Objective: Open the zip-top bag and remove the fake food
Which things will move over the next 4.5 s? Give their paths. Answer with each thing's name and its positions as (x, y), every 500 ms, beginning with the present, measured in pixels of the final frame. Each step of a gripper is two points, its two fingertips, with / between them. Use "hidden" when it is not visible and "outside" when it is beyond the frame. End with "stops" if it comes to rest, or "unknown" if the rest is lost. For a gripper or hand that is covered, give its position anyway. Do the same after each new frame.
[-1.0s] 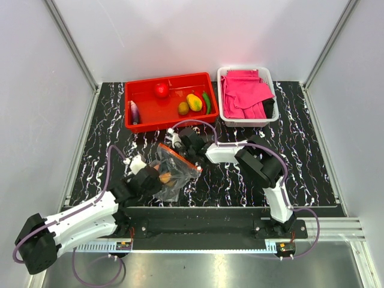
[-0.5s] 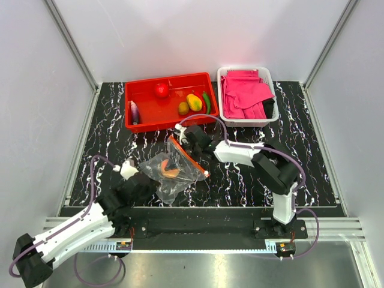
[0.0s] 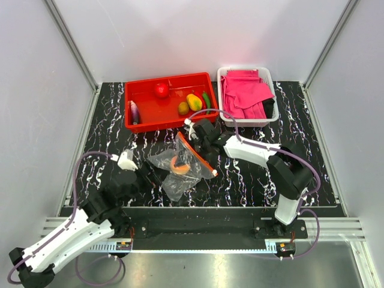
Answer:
clear zip-top bag with orange zipper: (181, 166) (187, 156) (178, 150) (171, 151) (176, 153) (175, 160) (170, 163) (158, 165) (159, 162) (163, 158)
orange fake peach: (180, 164) (181, 154) (175, 153) (181, 160) (194, 158) (191, 162) (191, 154) (197, 124) (175, 104) (171, 112)
robot's left gripper: (154, 179)/(168, 172) (169, 176)/(186, 173) (168, 177)/(184, 174) (159, 172)/(162, 170) (147, 174)/(164, 166) (135, 145)/(152, 133) (142, 147)/(142, 147) (123, 155)/(134, 149) (126, 156)/(143, 148) (155, 163)/(170, 161)
robot's right gripper: (177, 165)/(188, 163) (175, 154)/(186, 151) (167, 151)/(178, 150) (181, 158)/(192, 156) (189, 159)/(202, 154) (187, 163)/(199, 158) (188, 161)/(199, 156) (191, 121)/(205, 119) (169, 106)/(182, 103) (178, 119)/(196, 117)

